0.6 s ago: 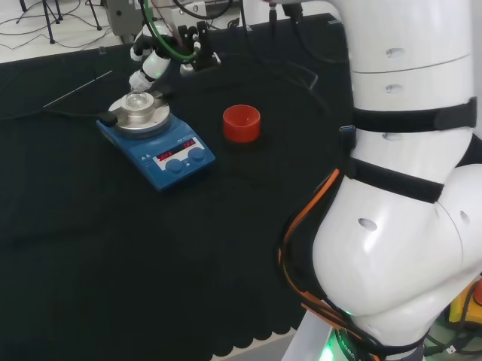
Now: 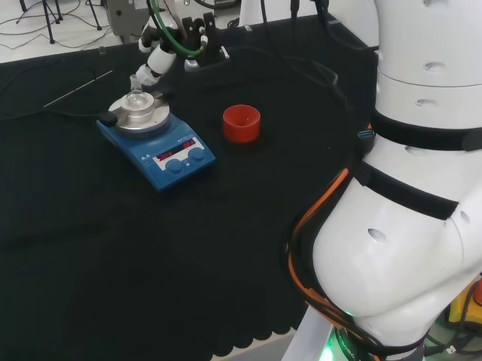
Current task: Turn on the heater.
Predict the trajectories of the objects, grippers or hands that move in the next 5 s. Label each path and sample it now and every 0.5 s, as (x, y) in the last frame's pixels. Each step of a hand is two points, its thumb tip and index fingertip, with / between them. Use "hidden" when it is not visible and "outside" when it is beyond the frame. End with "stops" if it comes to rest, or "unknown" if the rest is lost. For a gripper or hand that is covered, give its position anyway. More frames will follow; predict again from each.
white and black robot hand: (142, 79)/(144, 49) (164, 90)/(158, 63) (186, 102)/(172, 77) (205, 113)/(183, 92) (208, 122)/(179, 107) (213, 134)/(179, 121) (214, 143)/(178, 133) (209, 151)/(173, 142) (203, 156)/(168, 150) (202, 161)/(167, 157) (203, 164)/(169, 160)

